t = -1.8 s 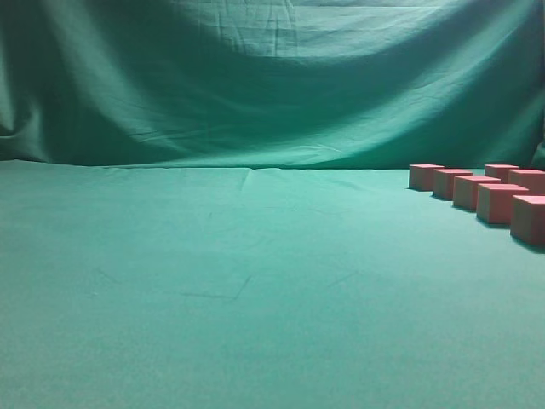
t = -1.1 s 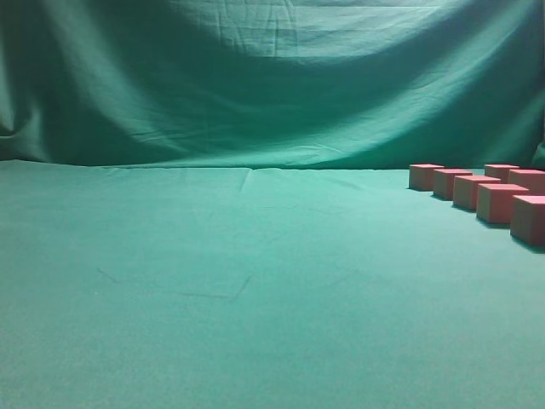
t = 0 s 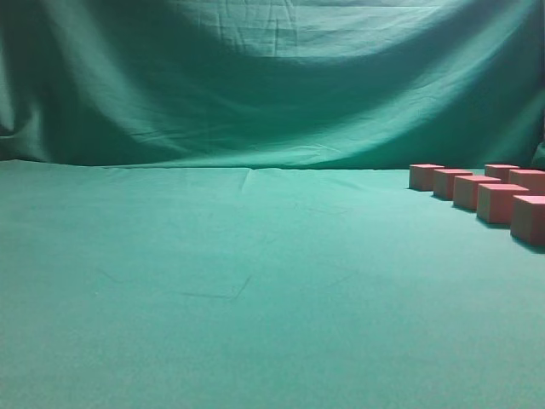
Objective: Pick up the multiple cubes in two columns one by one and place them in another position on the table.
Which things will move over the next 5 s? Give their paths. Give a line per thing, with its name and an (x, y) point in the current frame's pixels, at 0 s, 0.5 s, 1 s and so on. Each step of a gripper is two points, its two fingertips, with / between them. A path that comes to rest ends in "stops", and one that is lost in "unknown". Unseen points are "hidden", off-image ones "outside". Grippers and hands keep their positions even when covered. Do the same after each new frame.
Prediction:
pink cube: (536, 221) (536, 221) (536, 221) (536, 221) (536, 221) (536, 221) (537, 219) (539, 213) (493, 196) (408, 176) (330, 162)
black robot gripper: outside outside outside outside outside (511, 170)/(543, 167) (499, 212)/(543, 207) (511, 224)/(543, 219) (472, 214)/(500, 209) (392, 193)/(419, 187) (317, 177)/(344, 170)

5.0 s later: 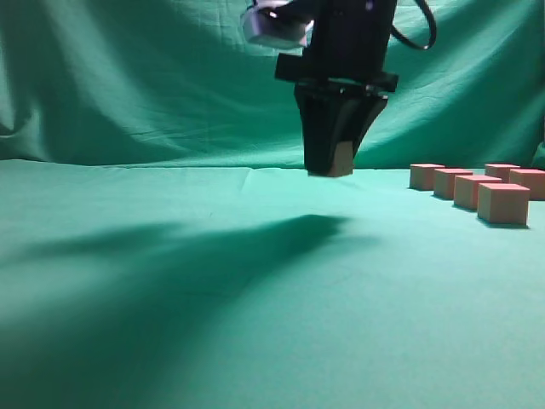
pink cube: (330, 158) (333, 186) (333, 189) (332, 195) stops
black robot gripper: (318, 174)/(345, 167) (321, 200)/(348, 193) (320, 203)/(347, 196) (319, 208)/(347, 201) (307, 213)/(358, 203) outside outside outside outside outside outside

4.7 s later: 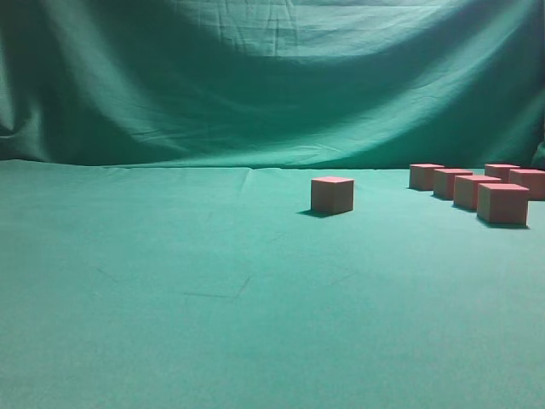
pink cube: hidden hidden hidden (522, 37) (397, 18) (270, 87) (261, 148) (283, 176) (282, 186) stops
black robot gripper: outside outside outside (494, 49)/(543, 53) outside (243, 109)/(263, 104) (252, 164)/(269, 158) (276, 192)/(289, 186) (275, 202)/(289, 196) stops

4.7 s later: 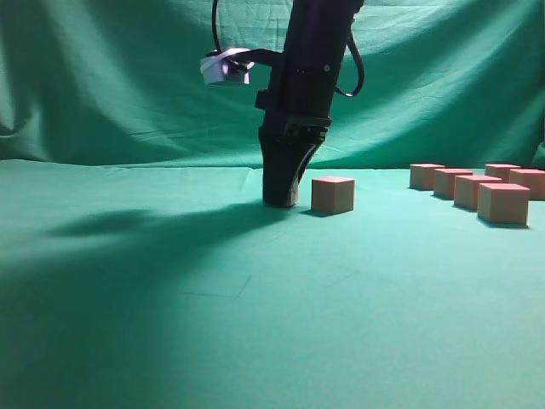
pink cube: (502, 204) (502, 204) (502, 204) (502, 204) (502, 204) (502, 204) (502, 204) (502, 204) (502, 204) (498, 192) (489, 167)
black robot gripper: (274, 205)/(289, 199) (277, 206)/(291, 200) (272, 209)/(295, 199) (262, 146)/(295, 138) (319, 79)/(348, 75) (427, 58)/(447, 54) (536, 37)/(543, 34) (498, 118)/(542, 117) (475, 170)/(536, 169) (461, 189)/(527, 186) (459, 164)/(513, 159)

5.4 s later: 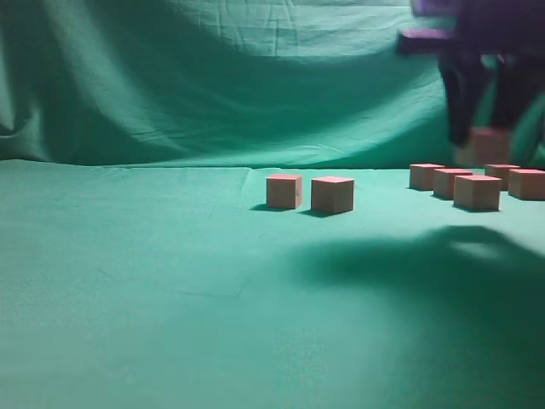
pink cube: (482, 147) (354, 153) (226, 160) (217, 169) (225, 179) (227, 184) (228, 187) (230, 191) stops
black robot gripper: (458, 144)/(502, 136) (331, 151)/(372, 145) (203, 157)/(243, 154) (196, 168)/(232, 165) (204, 178)/(239, 174) (201, 183)/(242, 179) (195, 186)/(245, 182) (189, 189)/(248, 184) (184, 145)/(243, 141) outside outside

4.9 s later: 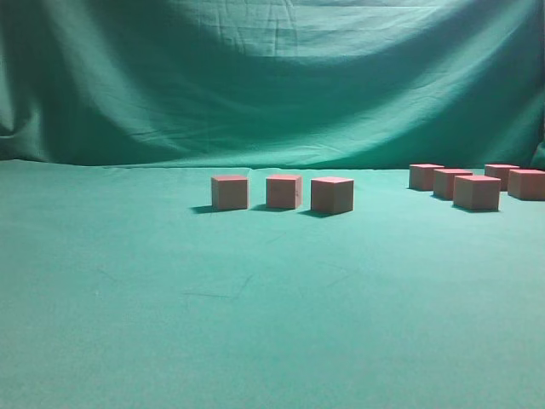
pink cube: hidden hidden hidden hidden hidden hidden hidden (464, 53) (232, 25) (217, 114) (204, 181)
black robot gripper: outside outside outside outside outside outside outside (437, 65)/(487, 58) (204, 31)/(255, 42) (191, 125)/(238, 131) (181, 197)/(226, 199)

